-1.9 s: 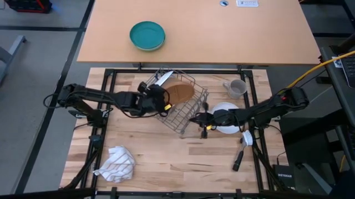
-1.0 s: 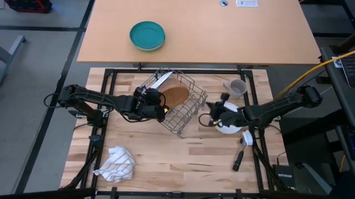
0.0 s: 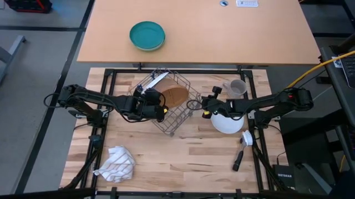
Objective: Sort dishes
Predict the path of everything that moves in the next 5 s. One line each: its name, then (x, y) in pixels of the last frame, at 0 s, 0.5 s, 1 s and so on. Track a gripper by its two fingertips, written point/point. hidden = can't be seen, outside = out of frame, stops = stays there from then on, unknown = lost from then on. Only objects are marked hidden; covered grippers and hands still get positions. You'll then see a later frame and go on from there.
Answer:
wire dish rack: (165, 102) (160, 104) (158, 106) (158, 106) (157, 106) (156, 106) (156, 106) (157, 106) (159, 105) (158, 106) (157, 108)
beige plate: (166, 92) (163, 95) (160, 97) (160, 98) (159, 98) (159, 98) (159, 98) (160, 98) (161, 97) (159, 98) (159, 99)
brown wooden plate: (172, 97) (169, 99) (165, 102) (163, 104) (162, 104) (161, 104) (161, 103) (162, 104) (164, 104) (164, 107) (163, 109)
robot's left gripper: (159, 93)/(160, 94) (154, 95)/(155, 96) (151, 97)/(152, 98) (149, 100)/(150, 100) (147, 101)/(148, 102) (147, 101)/(148, 101) (147, 101)/(148, 101) (149, 101)/(150, 101) (149, 103)/(151, 104) (149, 107)/(151, 108) (149, 110)/(150, 111)
robot's right gripper: (202, 99)/(202, 99) (198, 109)/(198, 108) (195, 114)/(195, 113) (192, 119)/(192, 118) stops

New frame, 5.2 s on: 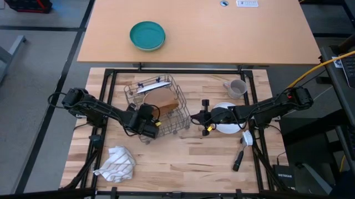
wire dish rack: (157, 108) (158, 109) (158, 109) (158, 109) (158, 109) (156, 110) (153, 112) stops
white plate with dark rim: (154, 87) (154, 89) (154, 89) (154, 89) (154, 89) (152, 90) (148, 92) stops
beige plate: (159, 100) (159, 102) (159, 102) (159, 102) (159, 102) (157, 103) (154, 104) stops
robot's right gripper: (191, 117)/(191, 117) (188, 111)/(188, 110) (187, 109)/(187, 108) (186, 111)/(186, 111) (186, 105)/(186, 104) (172, 103)/(172, 103) (171, 105)/(171, 104) (171, 106)/(171, 105) (170, 104)/(170, 103) (166, 109)/(166, 108) (165, 112)/(164, 111)

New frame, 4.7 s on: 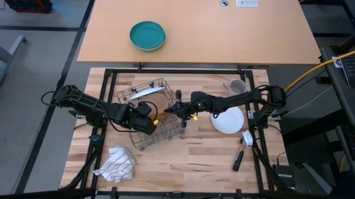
robot's left gripper: (146, 114)/(150, 118) (151, 113)/(154, 118) (154, 109)/(157, 114) (155, 105)/(158, 111) (150, 103)/(154, 107) (149, 104)/(153, 108) (148, 112)/(152, 117) (147, 116)/(151, 121) (135, 106)/(140, 110) (134, 100)/(140, 103) (127, 104)/(132, 107)

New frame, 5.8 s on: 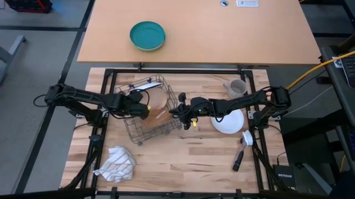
beige plate: (152, 99) (154, 105) (155, 110) (155, 113) stops
robot's left gripper: (137, 101)/(141, 104) (141, 106)/(145, 110) (141, 112)/(145, 117) (141, 116)/(144, 121) (143, 120)/(146, 125) (150, 119)/(153, 125) (167, 112)/(169, 119) (176, 116)/(176, 123) (172, 117)/(172, 124) stops
robot's right gripper: (169, 112)/(169, 112) (170, 112)/(170, 112) (168, 111)/(168, 111) (168, 111)/(168, 110) (168, 111)/(168, 110) (177, 107)/(177, 107) (196, 121)/(196, 120) (206, 132)/(206, 131) (212, 132)/(212, 128) (220, 133)/(221, 128) (221, 134)/(222, 129)

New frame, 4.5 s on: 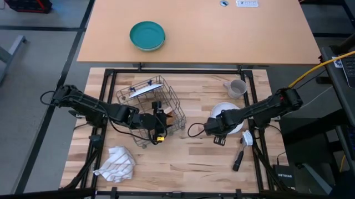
plain white plate: (227, 118) (227, 118) (226, 115) (221, 114) (215, 108) (206, 97) (190, 88) (178, 84) (181, 78) (178, 80) (177, 81)
robot's left gripper: (172, 117)/(172, 124) (172, 117)/(172, 124) (172, 117)/(172, 124) (171, 117)/(171, 124) (169, 115)/(170, 122) (163, 104)/(165, 110) (157, 102)/(159, 108) (156, 103)/(159, 109) (158, 87)/(161, 93) (151, 76)/(156, 81) (155, 75)/(161, 79)
robot's right gripper: (220, 133)/(221, 128) (221, 134)/(222, 129) (222, 131)/(222, 130) (217, 128)/(217, 128) (218, 124)/(218, 124) (208, 115)/(208, 114) (187, 107)/(187, 107) (180, 103)/(180, 103) (185, 93)/(185, 93) stops

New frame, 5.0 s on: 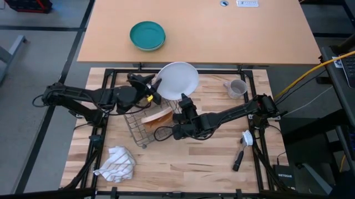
plain white plate: (177, 81) (176, 80) (171, 78) (166, 76) (160, 86) (156, 97) (153, 99) (151, 99) (151, 97) (149, 94) (149, 92)
robot's left gripper: (155, 75)/(161, 79) (156, 73)/(160, 76) (157, 75)/(158, 75) (152, 70)/(152, 70) (141, 76)/(141, 76) (143, 92)/(143, 92) (142, 92)/(142, 92) (141, 95)/(141, 95) (141, 93)/(141, 93) (141, 89)/(141, 89) (141, 88)/(141, 88)
robot's right gripper: (183, 95)/(183, 95) (183, 95)/(183, 95) (180, 98)/(180, 97) (180, 101)/(178, 97) (179, 102)/(178, 98) (180, 106)/(179, 102) (183, 106)/(182, 102) (183, 104)/(182, 99) (181, 102)/(180, 97) stops

